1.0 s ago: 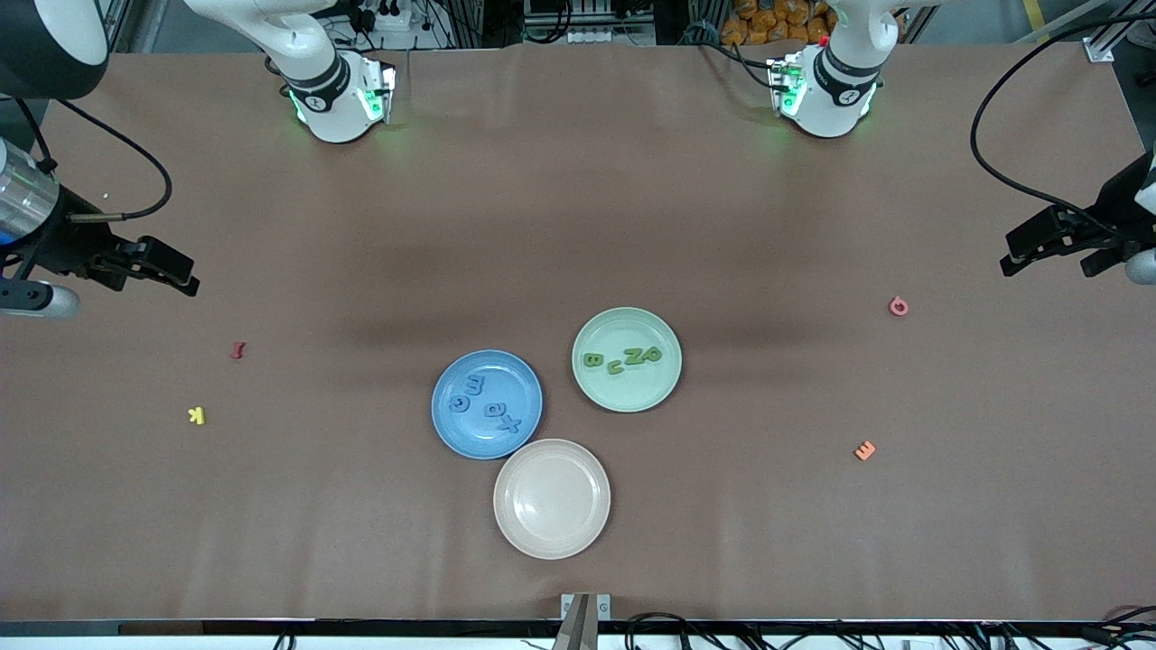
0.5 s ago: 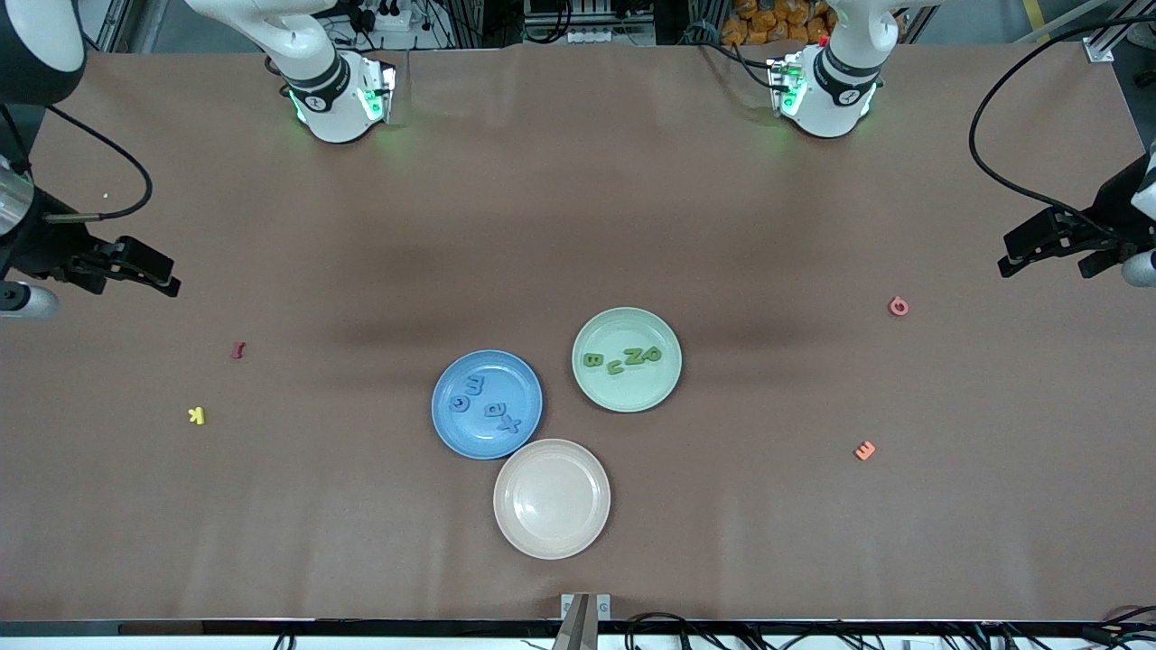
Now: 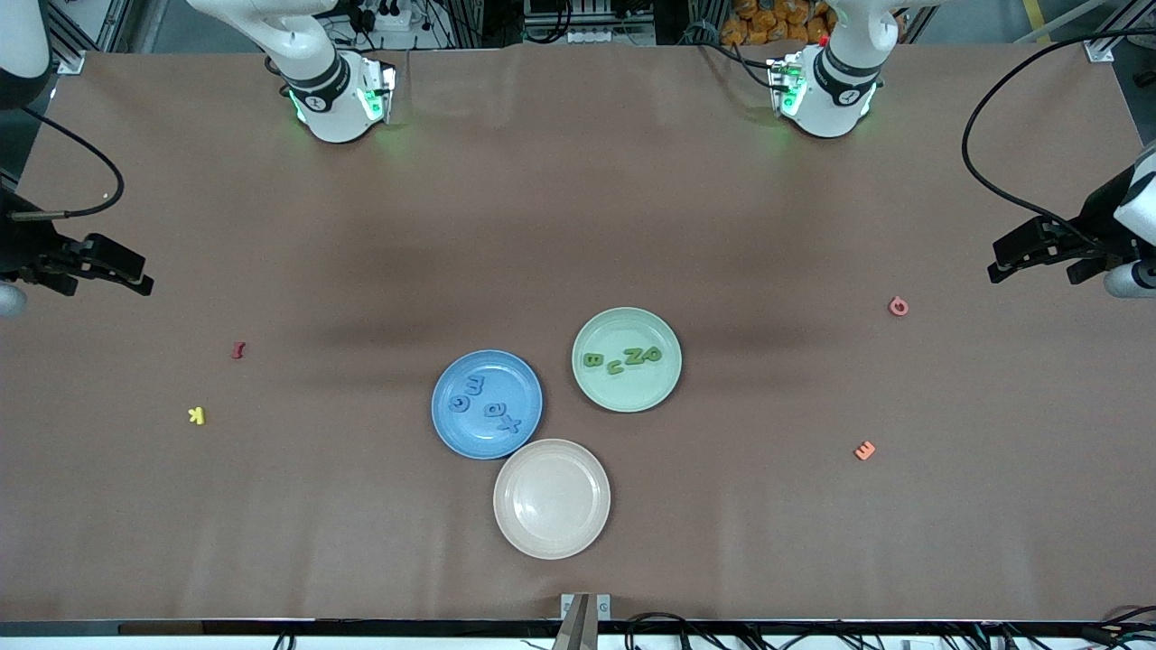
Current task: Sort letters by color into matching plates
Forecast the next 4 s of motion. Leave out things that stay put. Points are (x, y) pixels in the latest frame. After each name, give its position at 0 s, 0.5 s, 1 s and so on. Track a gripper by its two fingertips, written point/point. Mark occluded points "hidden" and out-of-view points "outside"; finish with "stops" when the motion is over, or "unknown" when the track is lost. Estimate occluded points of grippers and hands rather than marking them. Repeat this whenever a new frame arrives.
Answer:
robot's right gripper: (77, 289)/(146, 288) (52, 283)/(123, 283) (50, 275)/(120, 275) stops

